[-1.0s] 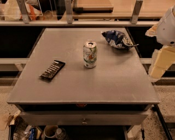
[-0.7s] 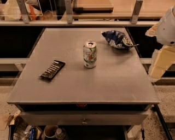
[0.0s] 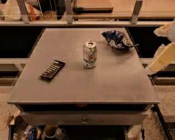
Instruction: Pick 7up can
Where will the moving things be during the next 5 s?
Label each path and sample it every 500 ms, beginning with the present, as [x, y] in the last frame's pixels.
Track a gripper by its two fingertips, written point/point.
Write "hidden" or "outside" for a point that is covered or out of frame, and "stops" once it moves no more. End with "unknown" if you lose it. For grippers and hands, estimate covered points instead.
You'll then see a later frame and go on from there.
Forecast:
robot gripper: [147, 72]/[155, 32] [142, 67]/[155, 33] [138, 65]/[153, 32] [131, 63]/[147, 28] [123, 65]/[139, 30] [114, 67]/[129, 35] [104, 70]/[119, 40] [101, 73]/[114, 45] [97, 72]/[109, 47] [91, 70]/[103, 44] [84, 68]/[97, 42]

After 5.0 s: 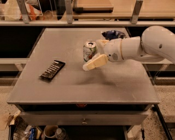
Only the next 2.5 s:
7up can: [90, 54] [90, 54] [87, 56] [84, 57] [83, 54] [82, 50]
robot gripper: [84, 68]/[97, 42] [80, 68]/[94, 41] [77, 65]/[89, 44] [76, 61]/[85, 47] [76, 56]/[84, 44] [75, 52]/[83, 40]

